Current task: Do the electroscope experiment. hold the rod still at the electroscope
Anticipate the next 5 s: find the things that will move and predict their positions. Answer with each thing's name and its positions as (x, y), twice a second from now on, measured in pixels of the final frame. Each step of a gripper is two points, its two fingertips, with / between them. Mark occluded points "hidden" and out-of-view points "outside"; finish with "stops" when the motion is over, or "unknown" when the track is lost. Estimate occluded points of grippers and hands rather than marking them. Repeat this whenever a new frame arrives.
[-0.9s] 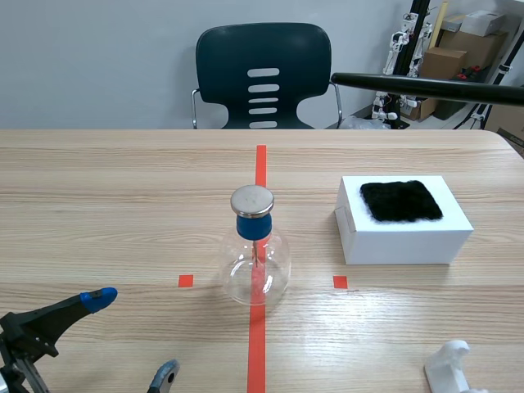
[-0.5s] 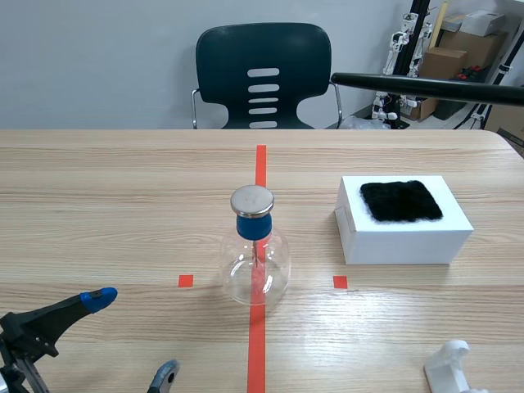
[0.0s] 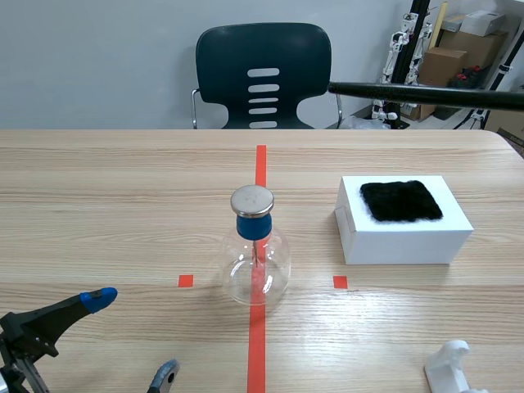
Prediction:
black rod: (436, 95) (437, 93) (439, 34) (407, 73) (387, 101) (370, 126) (362, 138) stops
right gripper: outside outside outside (519, 36)/(516, 61) (494, 52)/(493, 76) (463, 73)/(464, 94) (449, 82)/(451, 103) stops

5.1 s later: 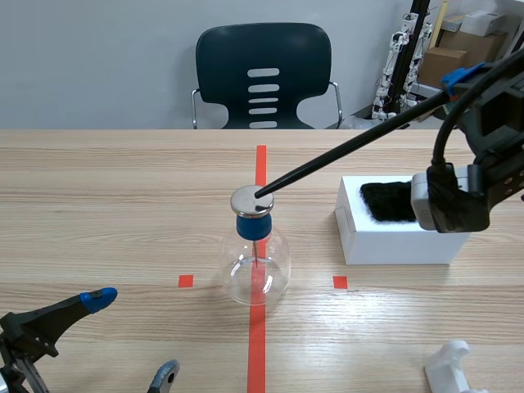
black rod: (360, 141) (360, 141) (360, 141) (368, 131) (404, 82) (424, 107) (405, 174) (386, 196) stops

